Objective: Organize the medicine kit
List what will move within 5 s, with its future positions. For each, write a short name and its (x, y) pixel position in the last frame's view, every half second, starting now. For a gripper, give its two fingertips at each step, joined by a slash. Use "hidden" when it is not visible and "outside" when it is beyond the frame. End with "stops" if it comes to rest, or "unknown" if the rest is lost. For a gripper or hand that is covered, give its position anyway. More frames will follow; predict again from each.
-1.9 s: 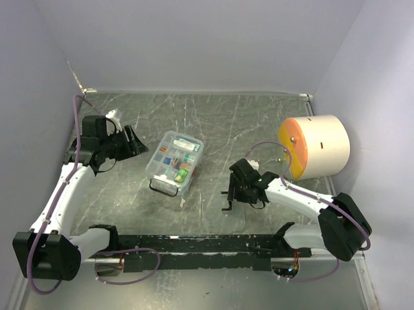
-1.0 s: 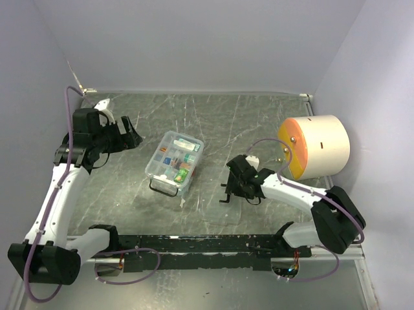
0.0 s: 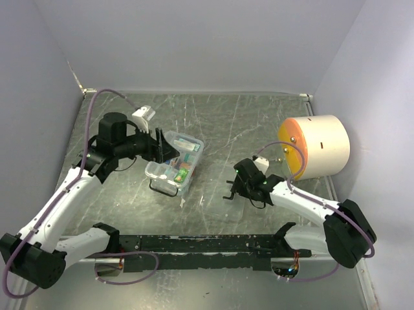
clear lid with black handle: (225, 192) (220, 189) (217, 188) (217, 188) (217, 188) (217, 188) (217, 188) (217, 187) (223, 186) stops
robot's left gripper: (166, 148)/(179, 153) (182, 158)/(195, 162) (181, 155)/(195, 159) (181, 154)/(194, 158) (180, 155)/(194, 159) (184, 160)/(198, 163) (184, 159)/(198, 163) (184, 159)/(198, 163) (188, 162)/(202, 167) (205, 173)/(218, 179) (205, 181)/(218, 185)
robot's right gripper: (234, 188)/(245, 192) (236, 184)/(248, 189) (222, 189)/(239, 191) (223, 190)/(236, 191) (227, 188)/(240, 191) (230, 187)/(244, 190) (224, 185)/(240, 187) (225, 185)/(237, 187) (234, 183)/(245, 186) (235, 183)/(249, 187) (236, 185)/(248, 191)

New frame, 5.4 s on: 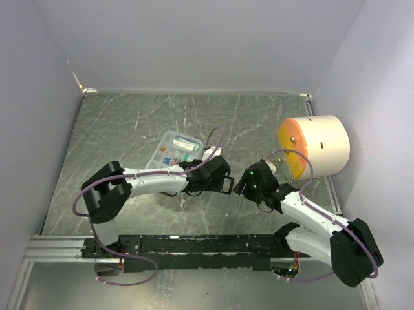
clear lid with black handle: (224, 186) (226, 186) (228, 187) (229, 187) (231, 187) (231, 187) (232, 185) (233, 177) (226, 165) (212, 157) (191, 155)
robot's left gripper: (201, 181)/(219, 185) (204, 183)/(220, 186) (205, 183)/(223, 187) (207, 183)/(223, 187) (208, 183)/(225, 187) (210, 183)/(224, 187) (210, 181)/(220, 184) (210, 177)/(220, 180) (209, 164)/(219, 168) (194, 151)/(206, 154) (167, 157)/(179, 158)
robot's right gripper: (235, 189)/(245, 195) (234, 191)/(244, 196) (237, 192)/(246, 196) (242, 191)/(250, 196) (239, 191)/(248, 195) (240, 192)/(248, 196) (242, 189)/(249, 193) (244, 180)/(251, 183) (243, 168)/(250, 171) (227, 154)/(233, 157) (201, 153)/(207, 154)

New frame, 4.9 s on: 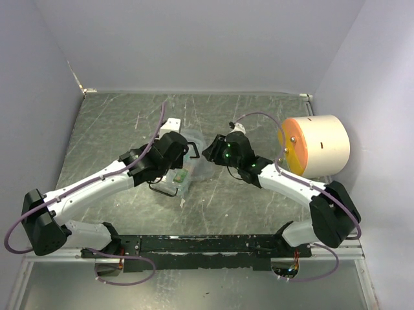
clear medicine box with red cross: (174, 163) (174, 163) (174, 163) (174, 163) (174, 163) (174, 163) (174, 163) (174, 163) (174, 163) (179, 163) (184, 163)
clear lid with black handle: (191, 155) (191, 155) (192, 156) (192, 156) (192, 156) (186, 153) (185, 154) (182, 152) (181, 150) (184, 149) (188, 149)
robot's left gripper: (169, 155)/(181, 156) (164, 162)/(176, 163) (167, 162)/(179, 163) (167, 161)/(179, 162) (166, 160)/(178, 161) (161, 157)/(174, 157) (142, 146)/(162, 141) (140, 160)/(157, 153) (140, 163)/(155, 158) (152, 168)/(161, 165) (162, 173)/(169, 169)

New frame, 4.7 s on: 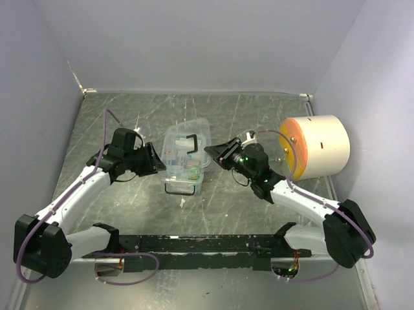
clear lid with black handle: (186, 149) (189, 149) (186, 149) (184, 151) (185, 154) (186, 157) stops
robot's left gripper: (158, 171)/(166, 168) (156, 168)/(165, 163) (140, 152)/(151, 146) (152, 155)/(164, 149) (160, 161)/(170, 156) (160, 164)/(170, 161) (161, 160)/(170, 157) (157, 161)/(169, 157) (152, 138)/(171, 137) (148, 139)/(167, 137) (150, 169)/(165, 160)
robot's right gripper: (206, 148)/(208, 151) (208, 150)/(210, 153) (205, 144)/(206, 148) (199, 148)/(201, 151) (203, 156)/(206, 160) (207, 160)/(216, 166) (203, 158)/(212, 161) (197, 141)/(212, 143) (197, 138)/(212, 138) (193, 141)/(210, 138) (182, 131)/(195, 124)

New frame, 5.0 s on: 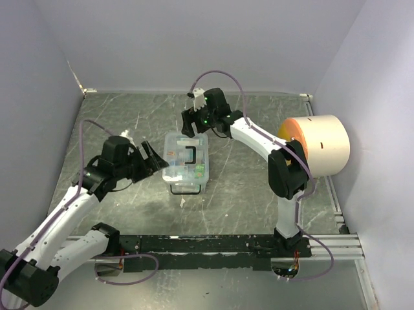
robot's left gripper: (153, 173)/(168, 164) (161, 187)/(173, 179) (163, 174)/(173, 168) (160, 158)/(170, 153) (164, 135)/(173, 132) (162, 138)/(179, 134) (150, 140)/(167, 136) (155, 150)/(168, 147) (159, 149)/(170, 146) stops
robot's right gripper: (182, 132)/(195, 124) (191, 141)/(200, 133) (204, 143)/(213, 138) (213, 149)/(221, 147) (207, 163)/(214, 164) (211, 157)/(225, 161) (215, 154)/(229, 161) (213, 154)/(223, 163) (212, 155)/(221, 164) (217, 154)/(222, 158) (216, 154)/(223, 158)

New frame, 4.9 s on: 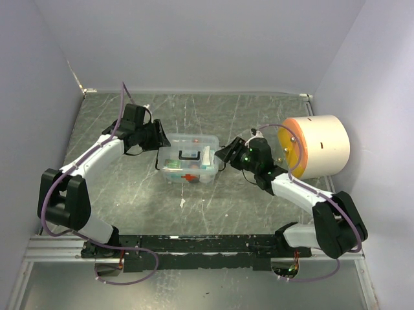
robot's left gripper: (160, 148)/(170, 145) (161, 148)/(170, 145) (161, 148)/(170, 145) (161, 148)/(170, 145) (162, 147)/(170, 145) (152, 148)/(169, 144) (136, 154)/(153, 143) (147, 161)/(157, 149) (156, 163)/(159, 146) (158, 160)/(160, 146) (159, 160)/(163, 150)
robot's right gripper: (216, 153)/(224, 157) (214, 154)/(221, 157) (213, 153)/(223, 156) (213, 152)/(222, 154) (216, 151)/(220, 152) (212, 150)/(227, 152) (196, 141)/(213, 139) (177, 151)/(194, 145) (178, 151)/(192, 146) stops

